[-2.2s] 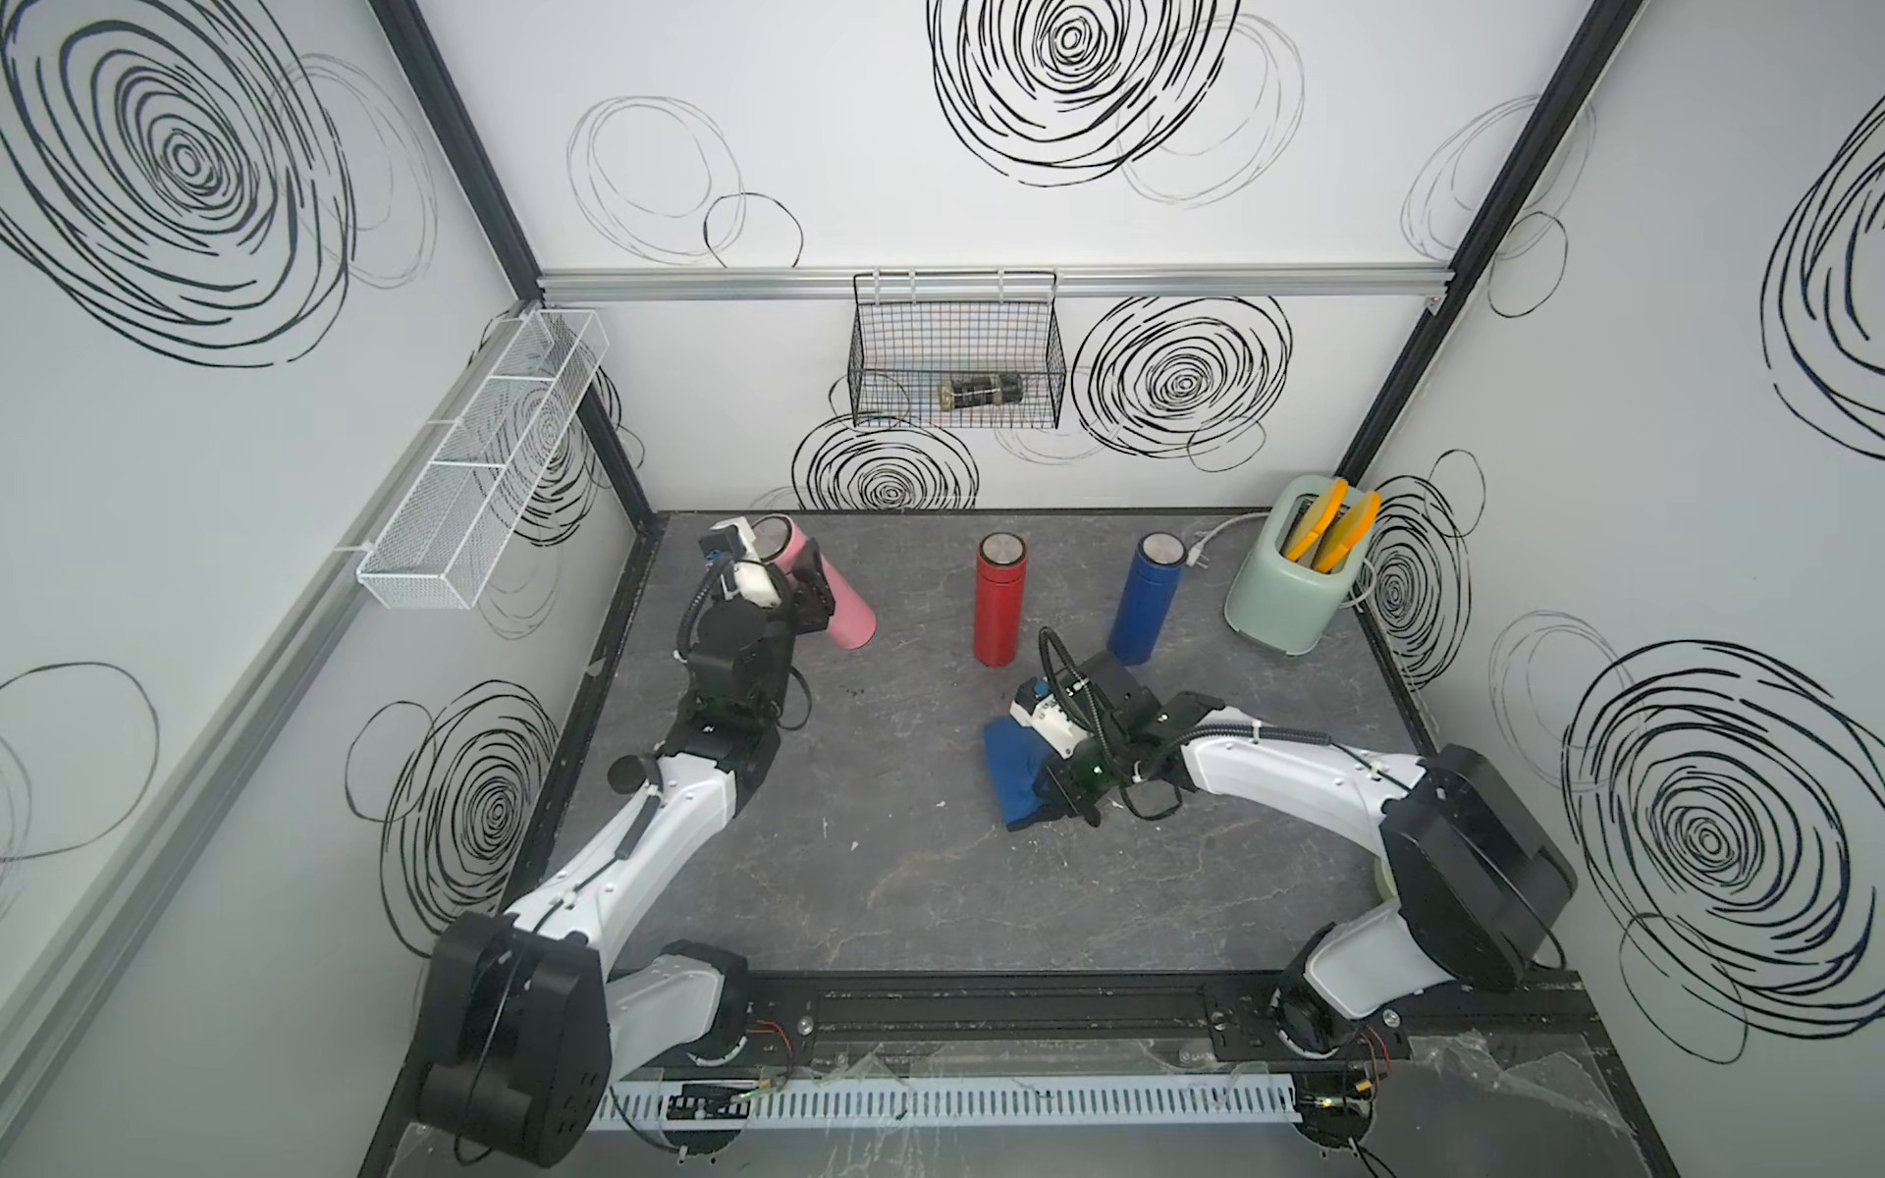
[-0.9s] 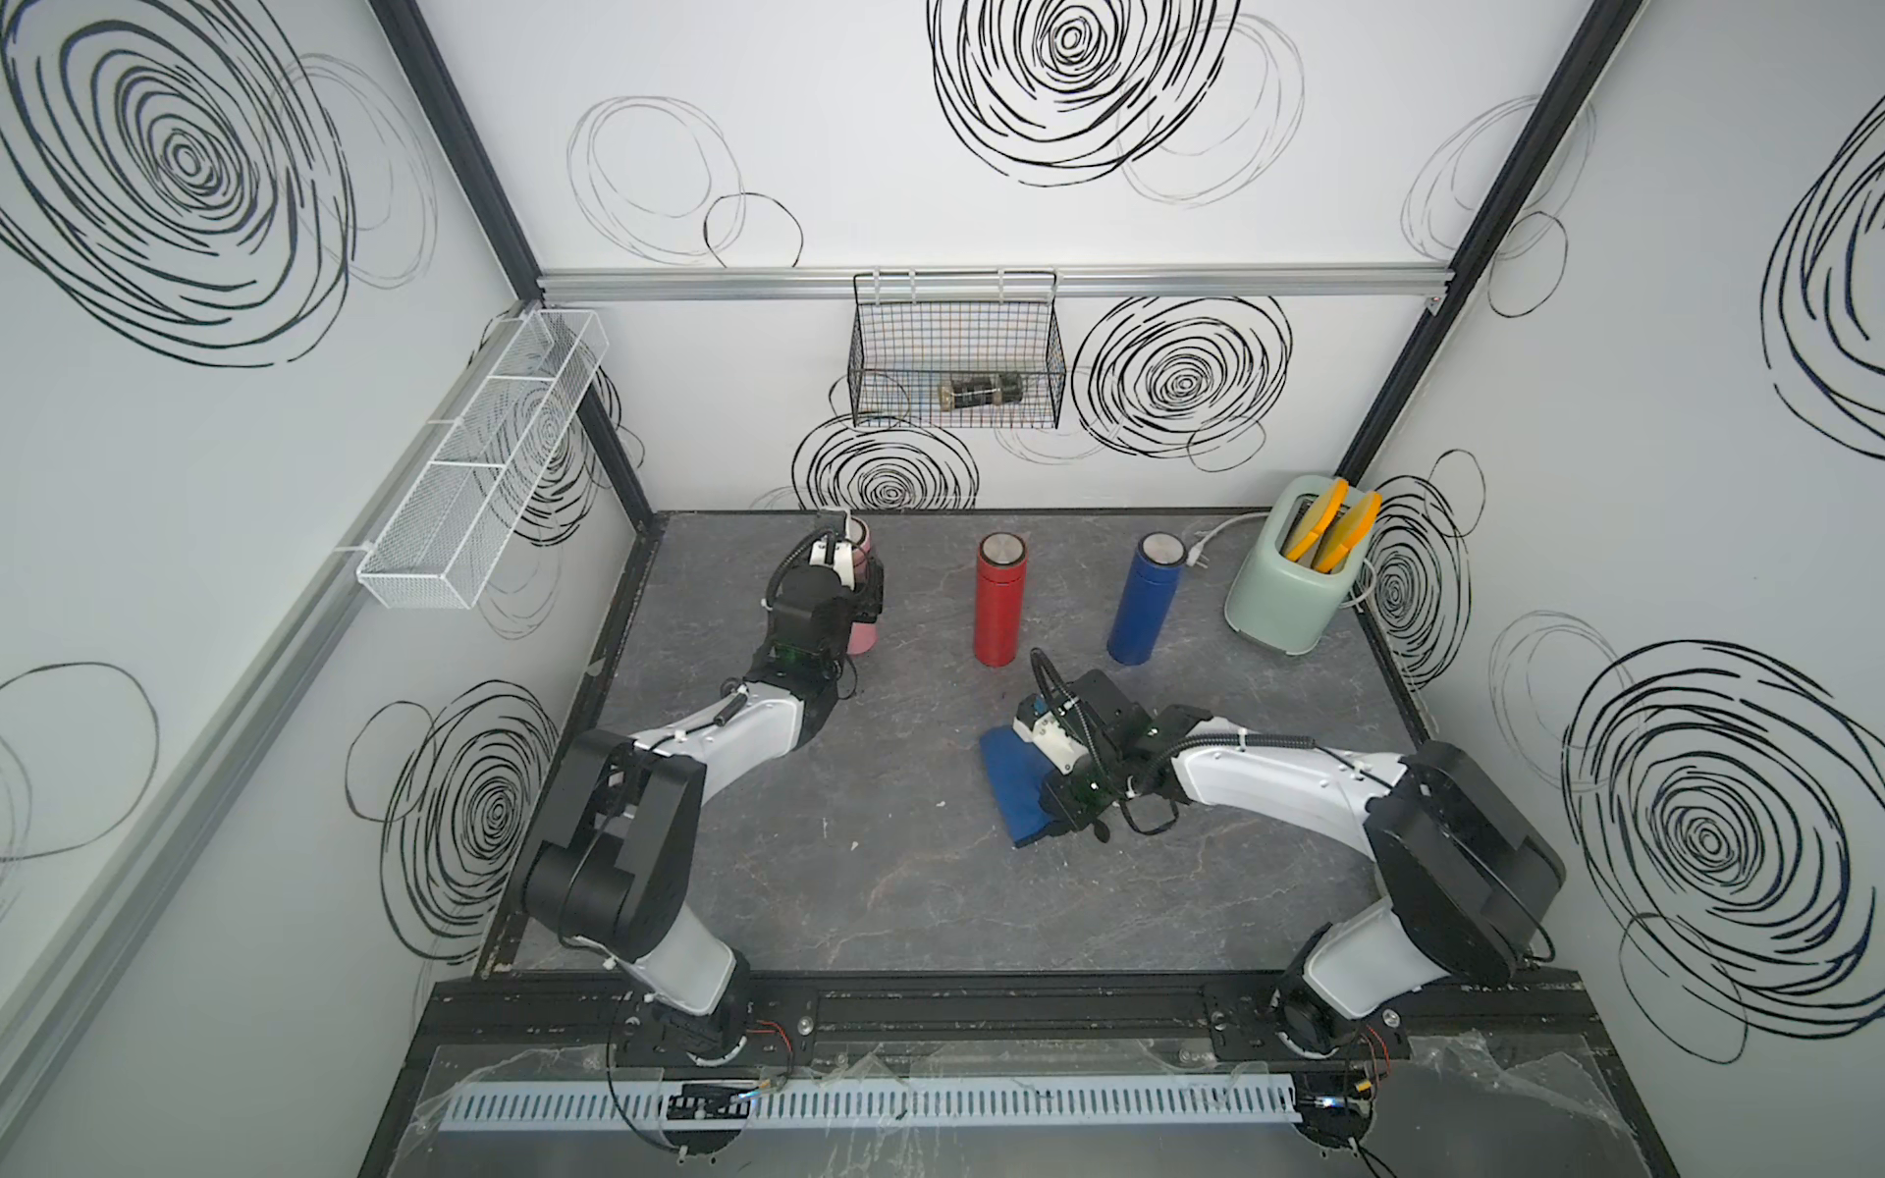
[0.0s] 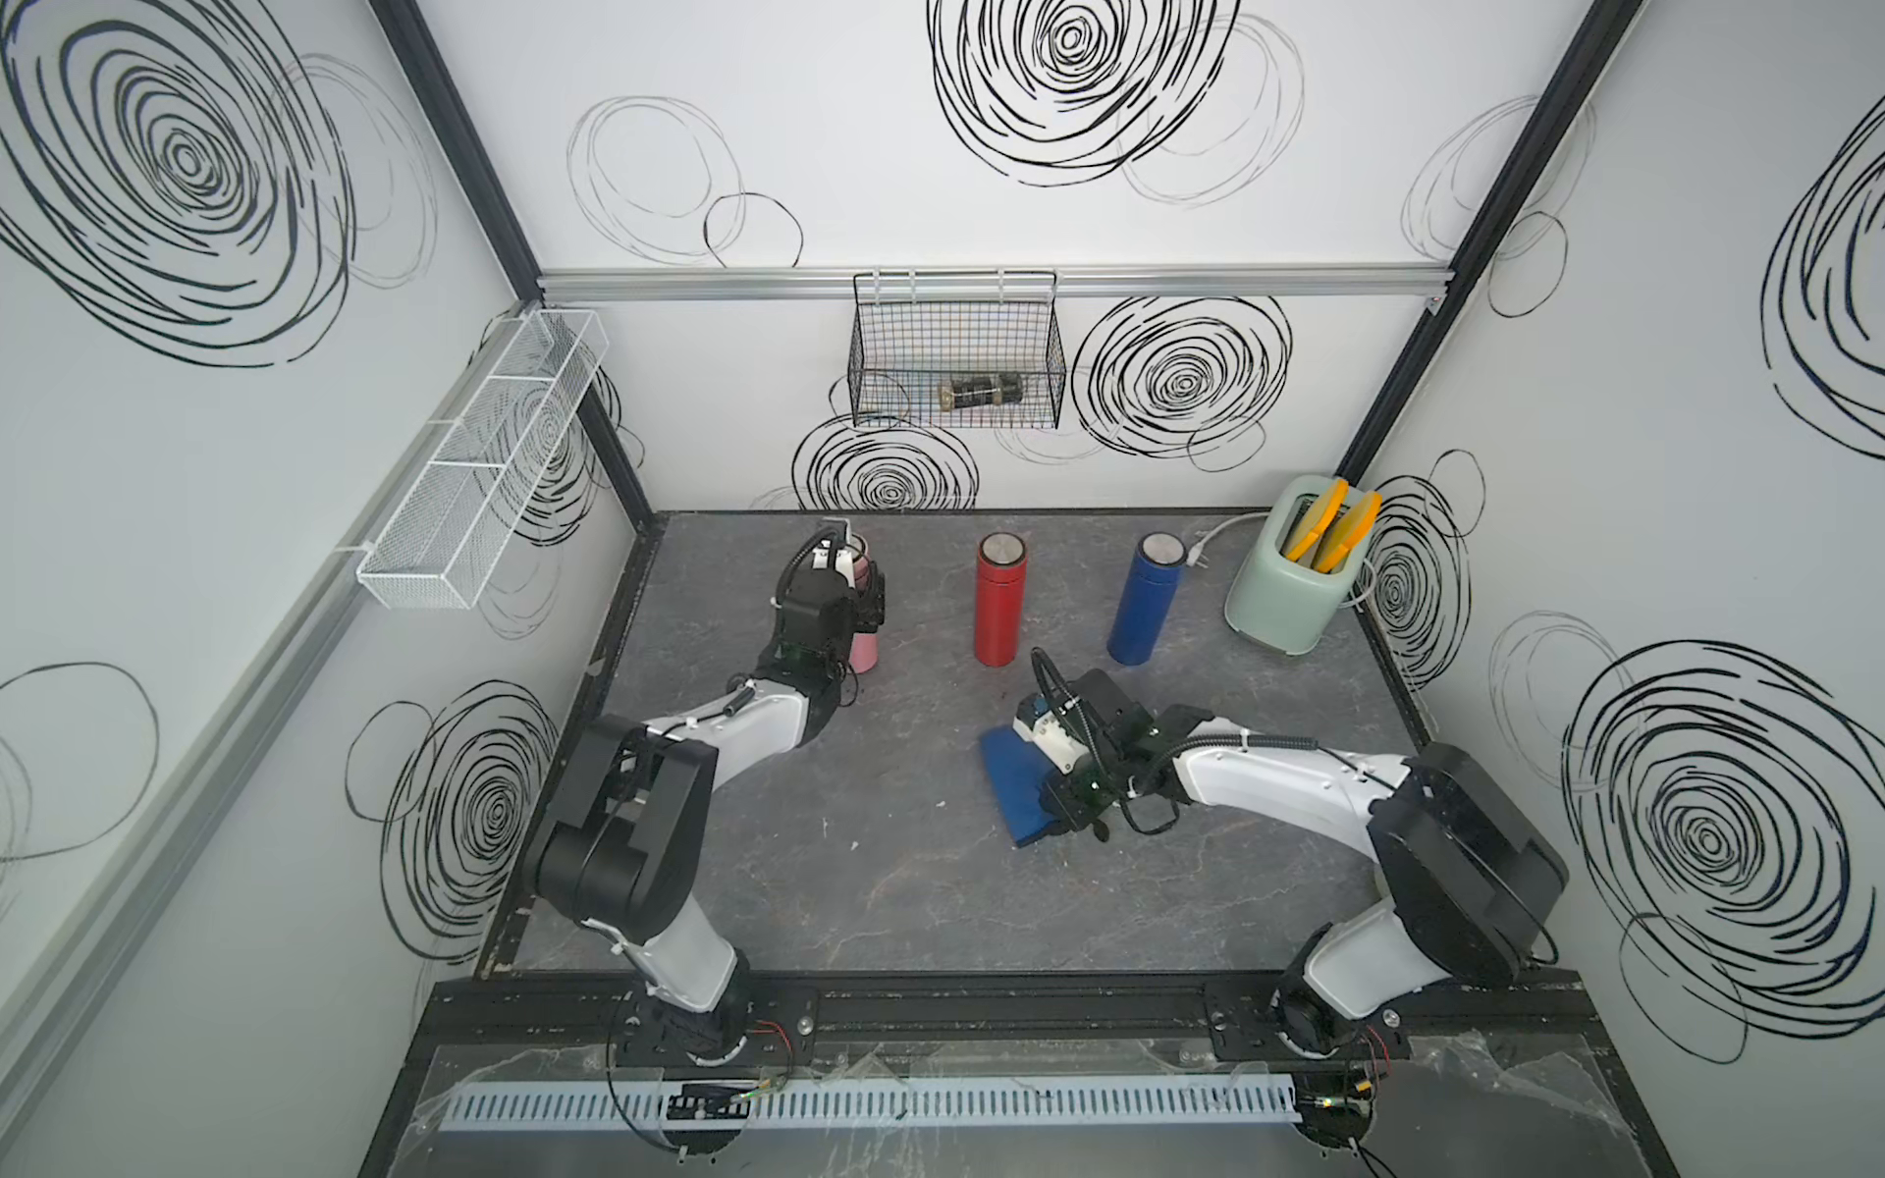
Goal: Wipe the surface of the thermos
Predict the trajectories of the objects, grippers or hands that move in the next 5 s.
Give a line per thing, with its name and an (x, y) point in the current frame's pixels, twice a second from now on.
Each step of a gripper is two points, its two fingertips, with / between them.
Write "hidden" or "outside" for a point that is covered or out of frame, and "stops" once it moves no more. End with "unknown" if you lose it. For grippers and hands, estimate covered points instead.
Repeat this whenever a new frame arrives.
left gripper: (839, 607)/(884, 604) (864, 574)/(906, 569) (889, 540)/(928, 535) (941, 524)/(983, 509) (985, 537)/(1036, 518) (994, 555)/(1053, 542) (990, 562)/(1052, 556) (986, 566)/(1048, 564) (984, 568)/(1046, 568) (981, 573)/(1041, 577) (978, 577)/(1037, 586)

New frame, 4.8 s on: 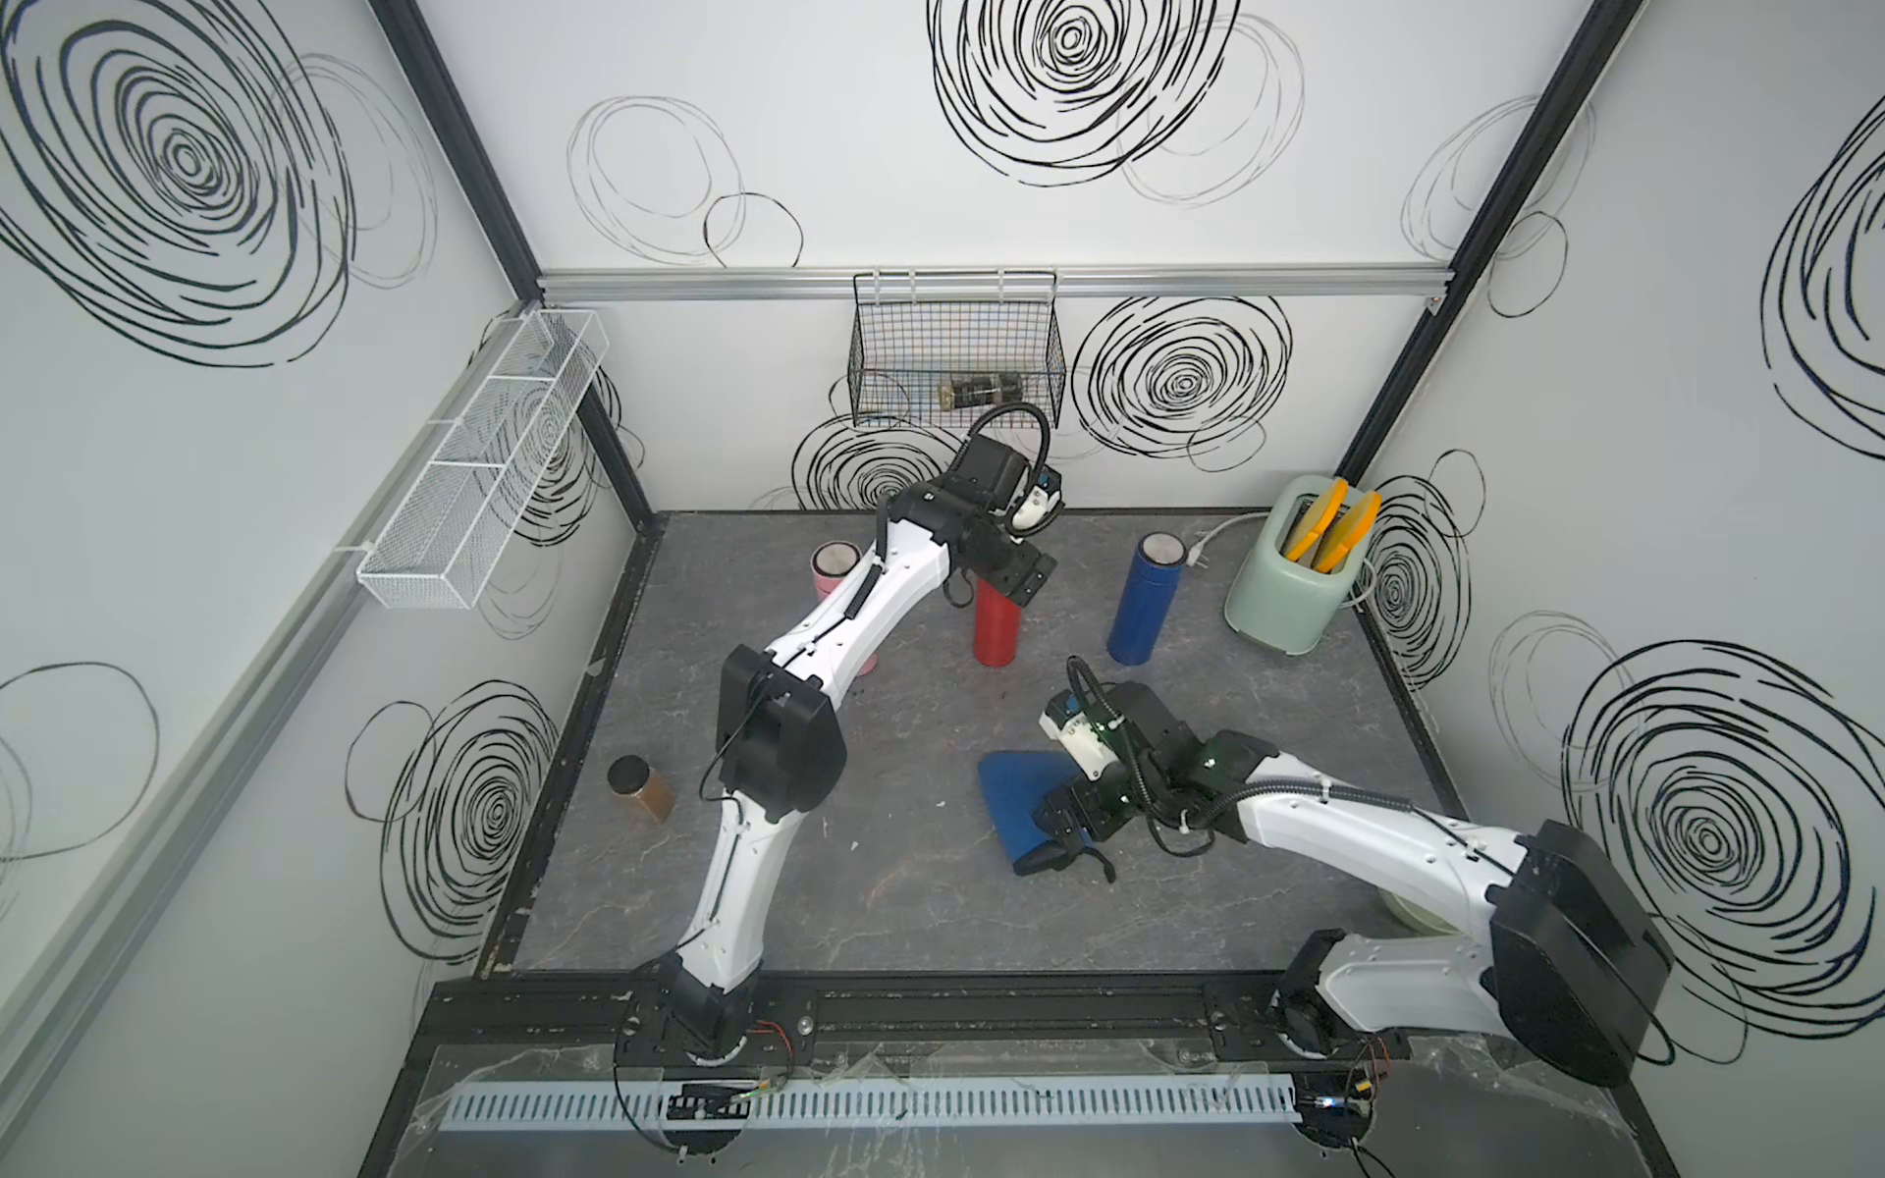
red thermos: (998, 601) (998, 601) (998, 603) (991, 618) (953, 672) (921, 720) (918, 744) (915, 767) (913, 791) stops
blue cloth: (1031, 810) (1033, 812) (1034, 813) (1034, 813) (1034, 813) (1033, 809) (1031, 793) (1029, 776) (1024, 760) (1011, 756) (1003, 769)
left gripper: (978, 577)/(1037, 586) (980, 579)/(1031, 590) (980, 583)/(1025, 592) (970, 597)/(1014, 603) (932, 650)/(976, 661) (900, 697)/(945, 712) (897, 724)/(940, 740) (893, 750)/(935, 767) (890, 777)/(931, 796) stops
right gripper: (1034, 810)/(1057, 842) (1042, 797)/(1070, 834) (1043, 792)/(1074, 830) (1038, 793)/(1070, 831) (1031, 798)/(1060, 836) (1026, 798)/(1051, 836) (1030, 786)/(1051, 818) (1034, 773)/(1051, 800) (1031, 759)/(1046, 780) (1005, 751)/(1020, 767) (985, 761)/(999, 776)

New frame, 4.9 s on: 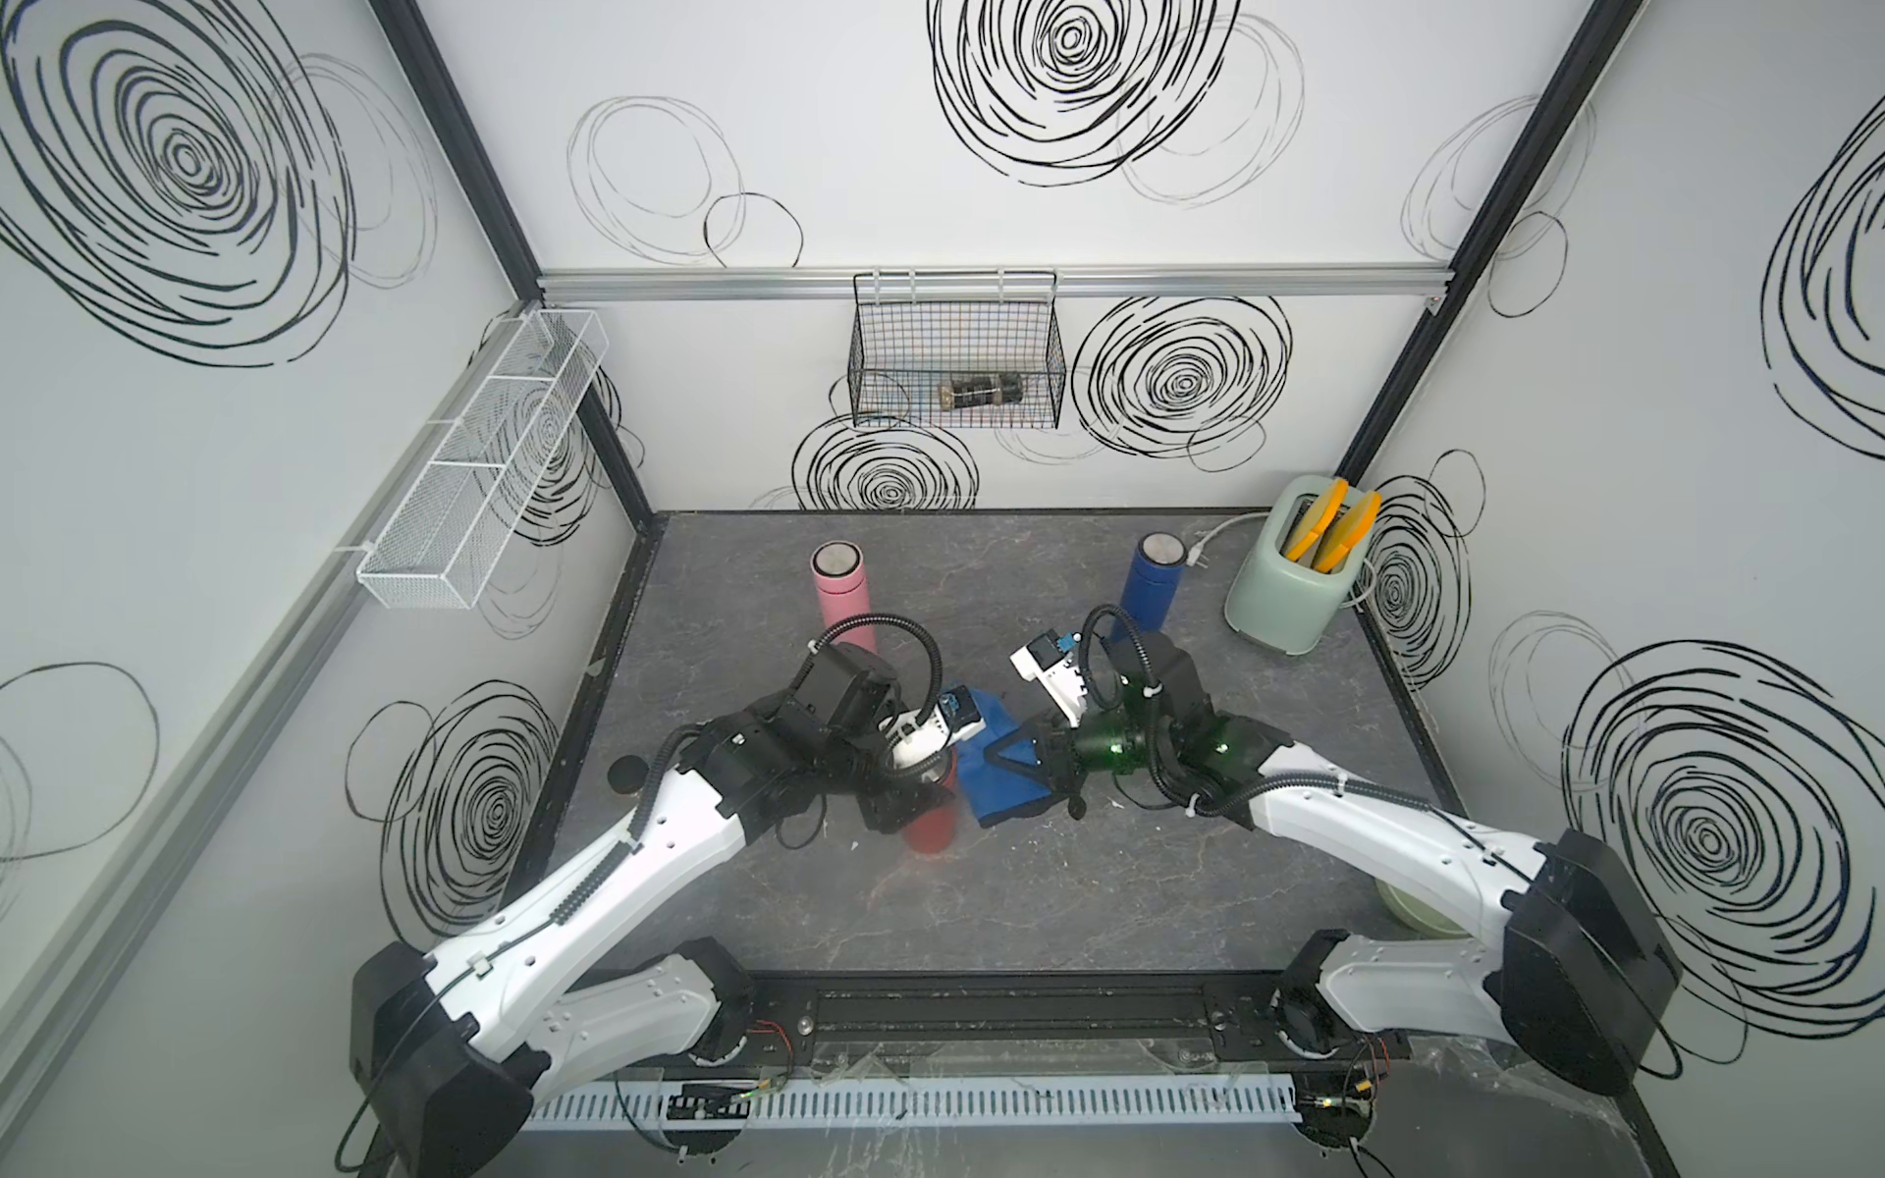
blue cloth: (1004, 760) (995, 804) (993, 801) (987, 763) (989, 812) (981, 766) (989, 790) (990, 797) (991, 800) (996, 810) (994, 787)
right gripper: (987, 751)/(1001, 766) (978, 801)/(990, 816) (972, 795)/(984, 813) (966, 748)/(978, 766) (972, 801)/(983, 818) (964, 760)/(976, 778) (974, 779)/(986, 796) (975, 791)/(987, 808) (974, 793)/(986, 811) (976, 802)/(988, 819) (977, 780)/(988, 798)

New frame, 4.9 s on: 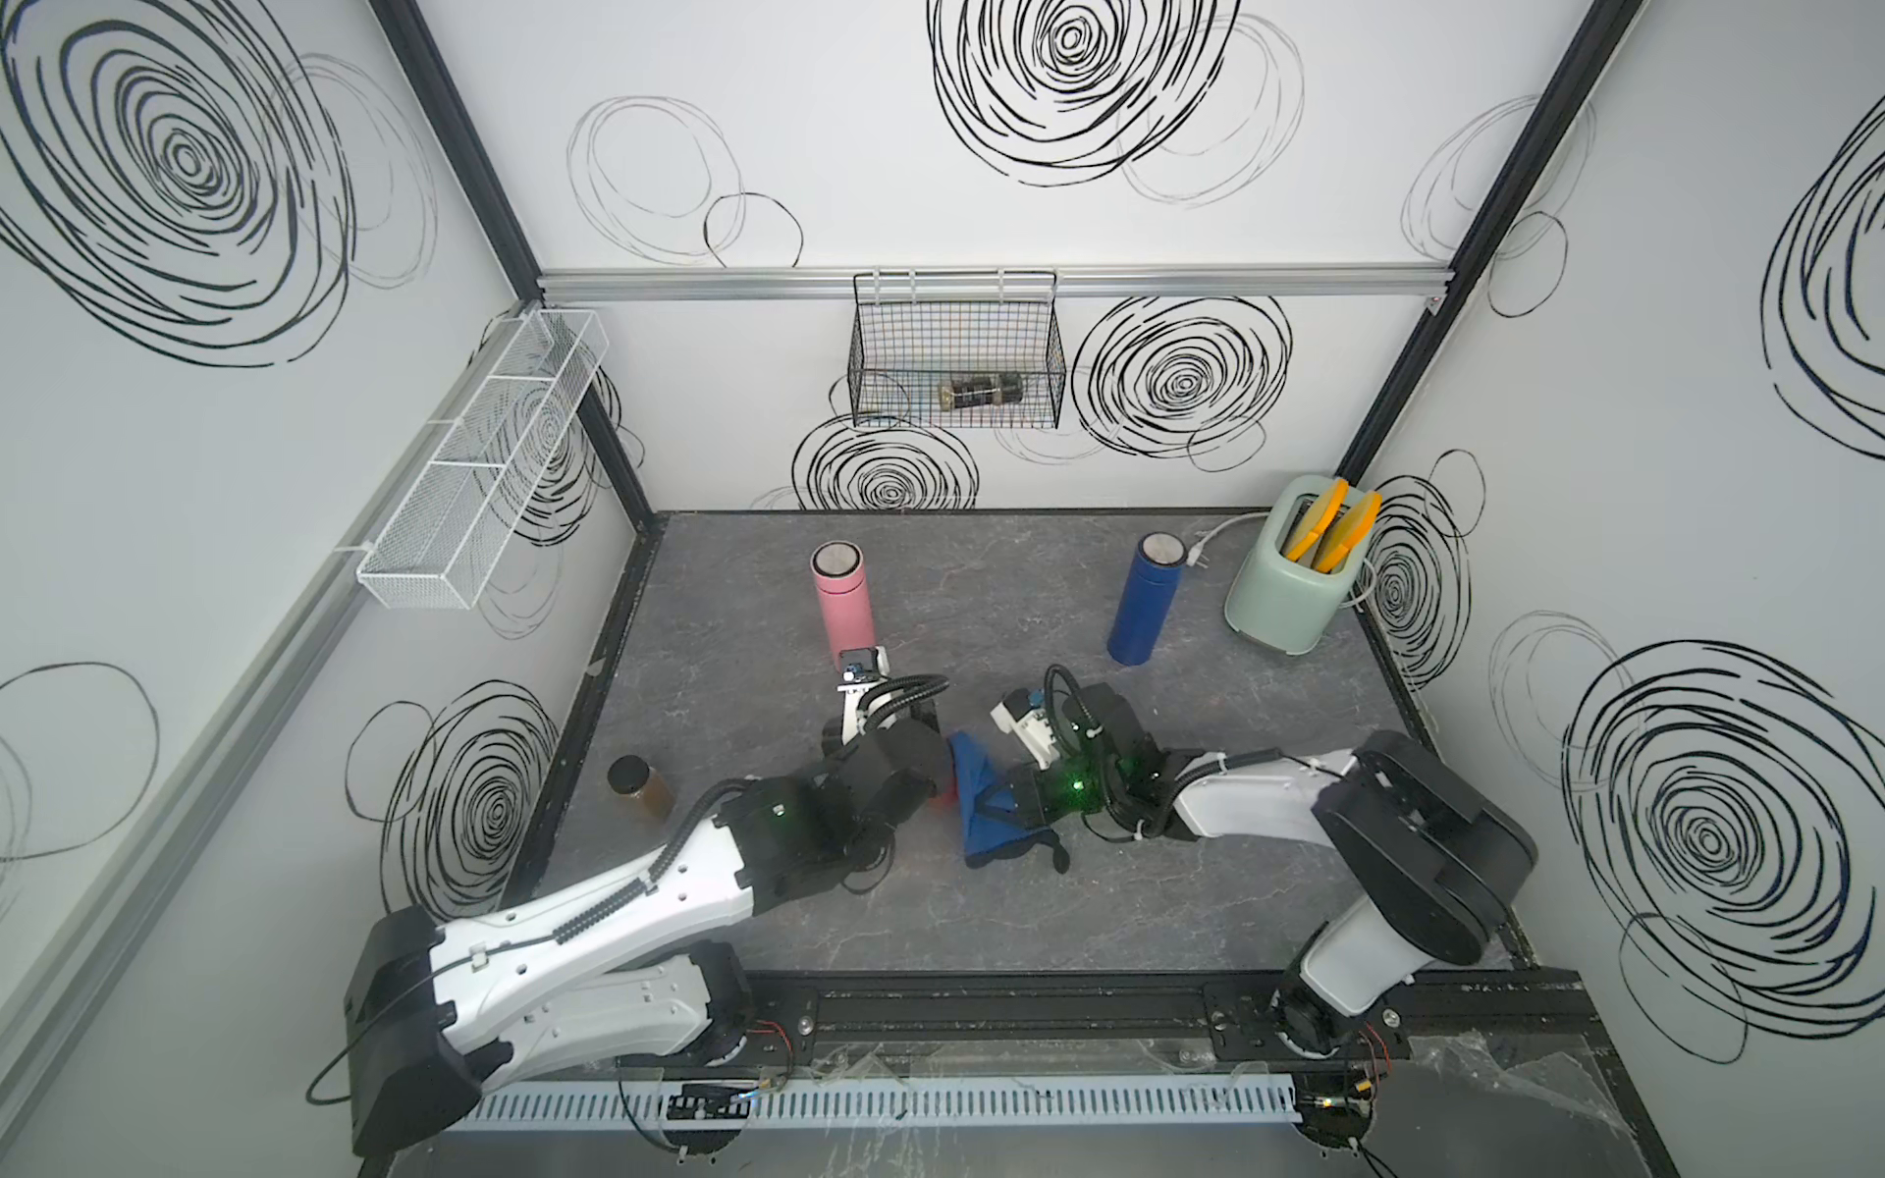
red thermos: (928, 763) (946, 789) (951, 804) (949, 811) (946, 817) (944, 821) (942, 825) (955, 833) (962, 826) (963, 811) (976, 817)
blue cloth: (993, 801) (1001, 730) (1001, 742) (989, 752) (977, 761) (964, 769) (951, 777) (962, 796) (963, 782) (988, 744) (1021, 719)
left gripper: (904, 751)/(948, 763) (925, 763)/(963, 777) (939, 789)/(969, 819) (944, 797)/(960, 835) (948, 805)/(950, 851) (948, 811)/(943, 858) (948, 816)/(937, 863) (957, 816)/(953, 869) (958, 809)/(962, 861) (953, 789)/(975, 826) (959, 788)/(1002, 809)
right gripper: (975, 795)/(987, 813) (987, 722)/(995, 739) (987, 733)/(995, 751) (979, 744)/(989, 762) (971, 755)/(982, 772) (960, 762)/(972, 780) (948, 769)/(960, 786) (960, 790)/(974, 808) (968, 780)/(983, 798) (994, 742)/(1007, 760) (1023, 719)/(1035, 736)

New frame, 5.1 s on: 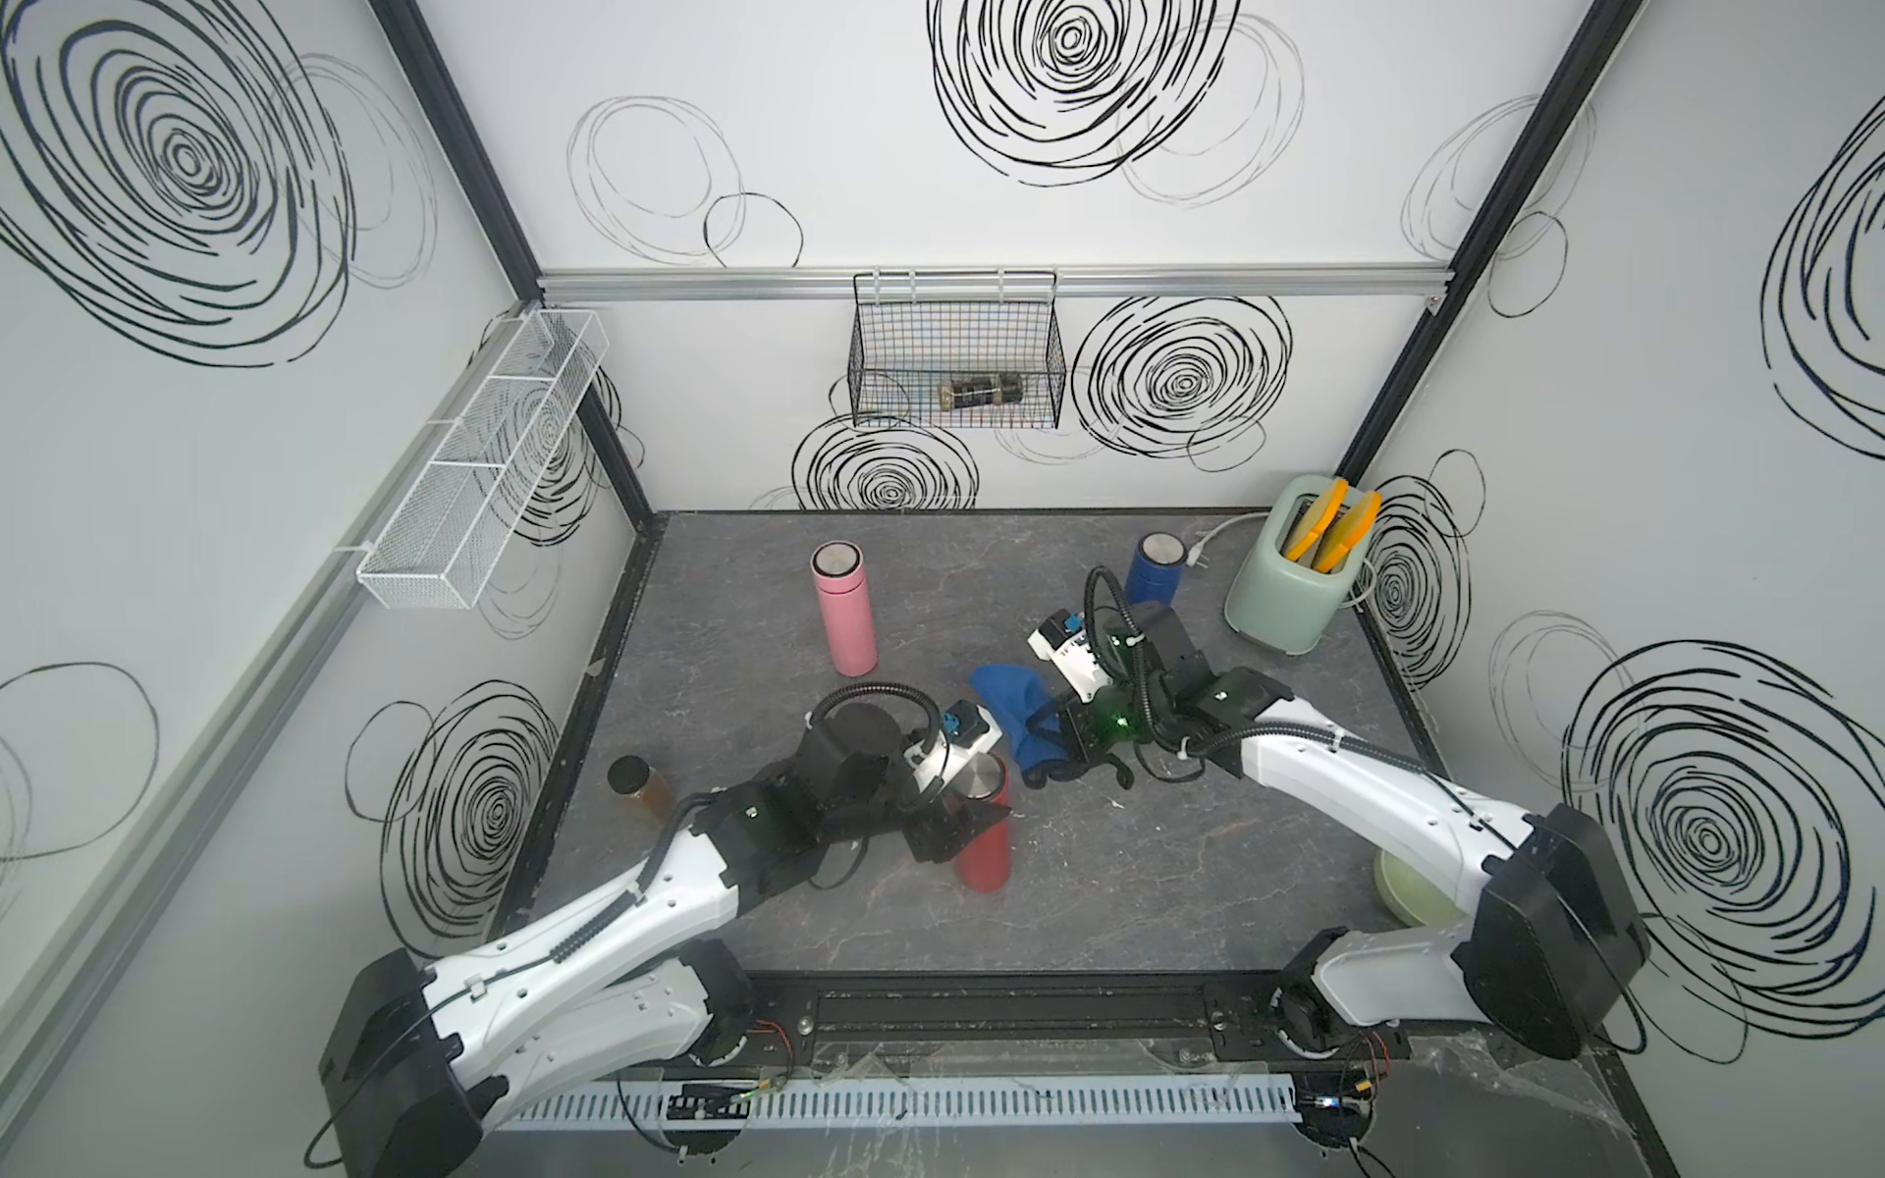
red thermos: (981, 822) (1001, 833) (1013, 839) (1025, 846) (1028, 850) (1028, 852) (1030, 857) (1034, 857) (1012, 821) (1010, 808) (1010, 798)
left gripper: (963, 792)/(1007, 813) (984, 804)/(1028, 825) (998, 813)/(1043, 833) (1008, 820)/(1054, 843) (1010, 823)/(1057, 847) (1010, 826)/(1057, 849) (1013, 830)/(1060, 854) (1016, 830)/(1063, 854) (994, 797)/(1039, 818) (990, 798)/(1031, 828) (986, 801)/(1025, 839)

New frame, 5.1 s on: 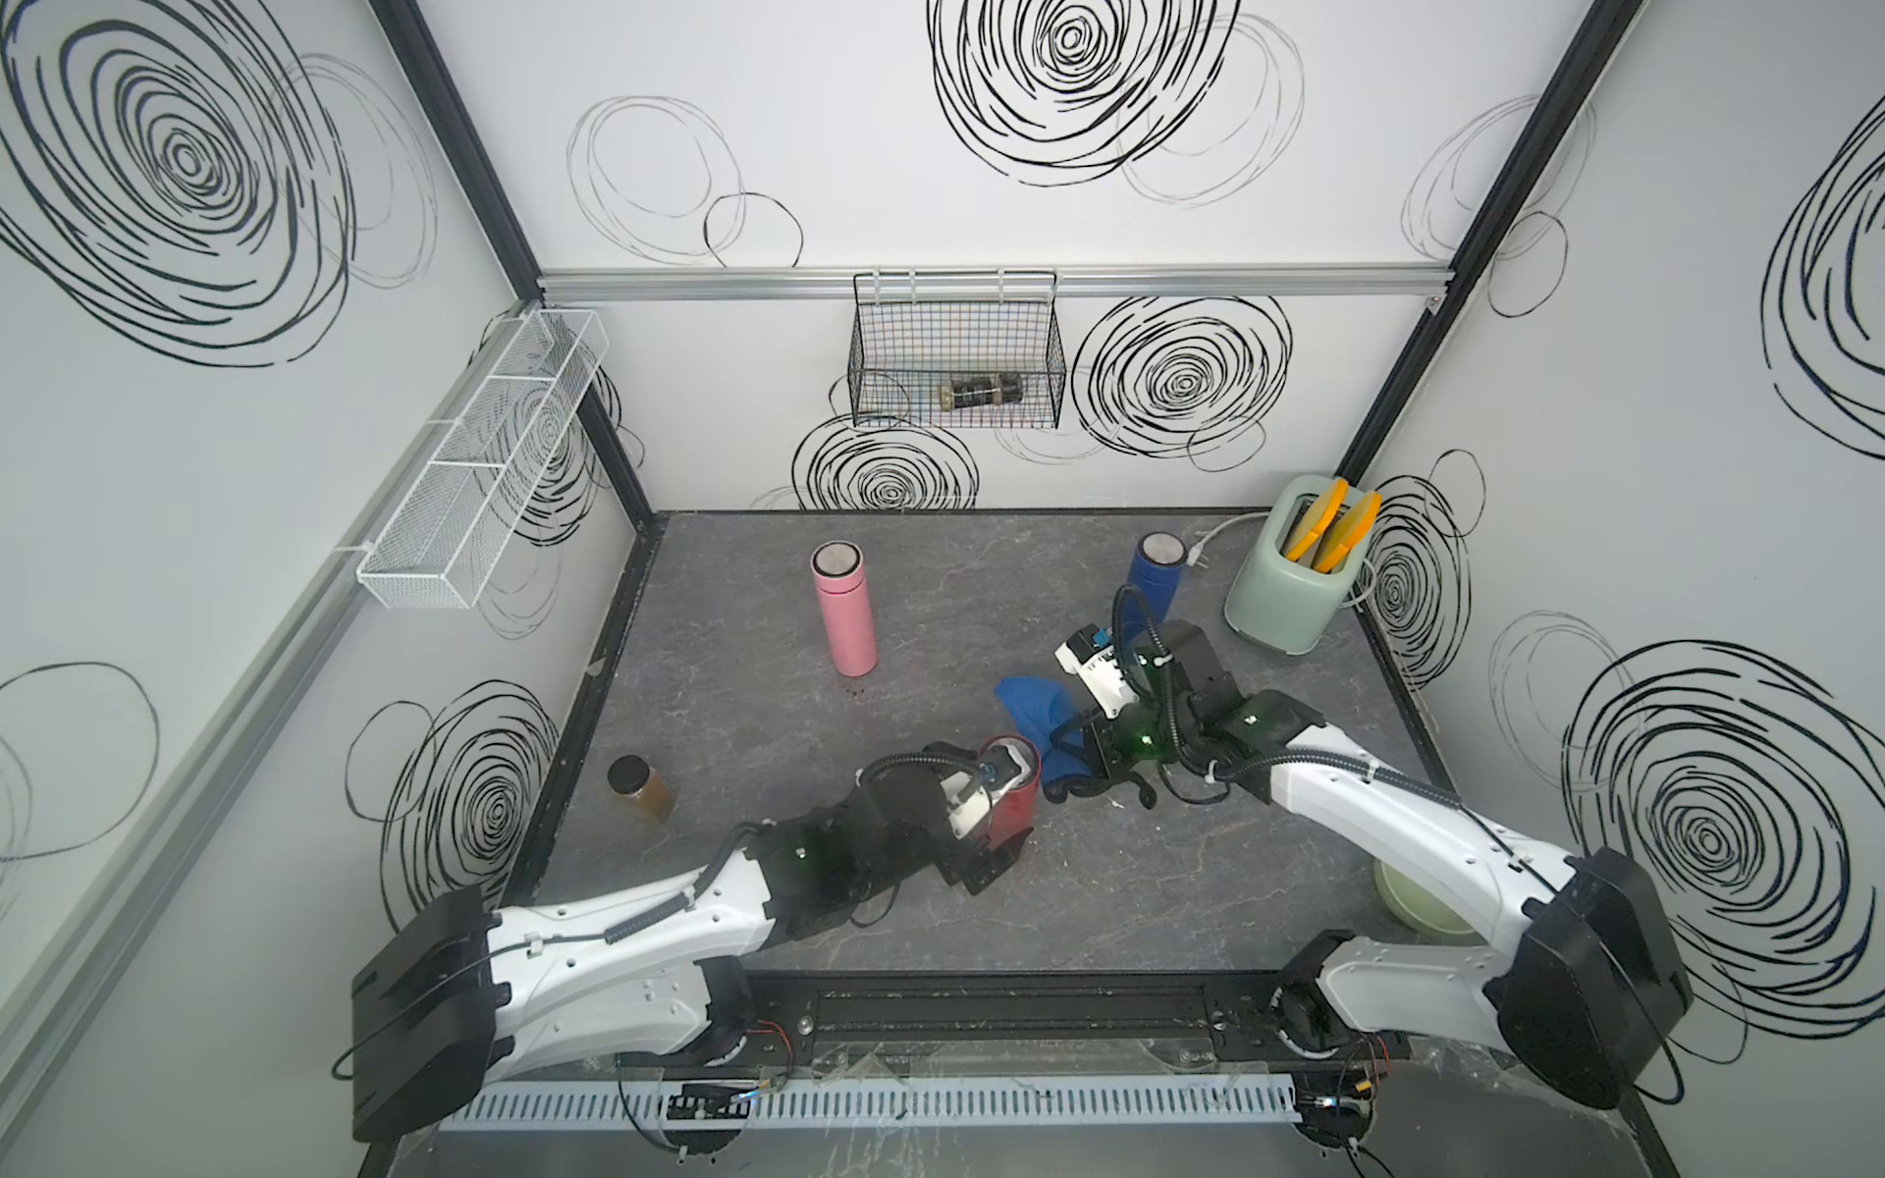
blue cloth: (1049, 736) (1050, 735) (1051, 734) (1051, 733) (1049, 729) (1008, 724) (991, 694) (1010, 710) (1017, 730) (991, 713) (972, 704)
left gripper: (984, 801)/(1025, 839) (985, 796)/(1028, 829) (986, 791)/(1031, 818) (987, 786)/(1034, 807) (976, 779)/(1021, 798) stops
right gripper: (1051, 730)/(1063, 748) (1052, 729)/(1064, 747) (1053, 728)/(1065, 746) (1054, 727)/(1066, 745) (1049, 724)/(1060, 742) (1010, 722)/(1022, 739) (991, 694)/(1003, 712) (1010, 710)/(1022, 727) (1017, 730)/(1029, 747) (994, 714)/(1006, 732) (975, 707)/(987, 724)

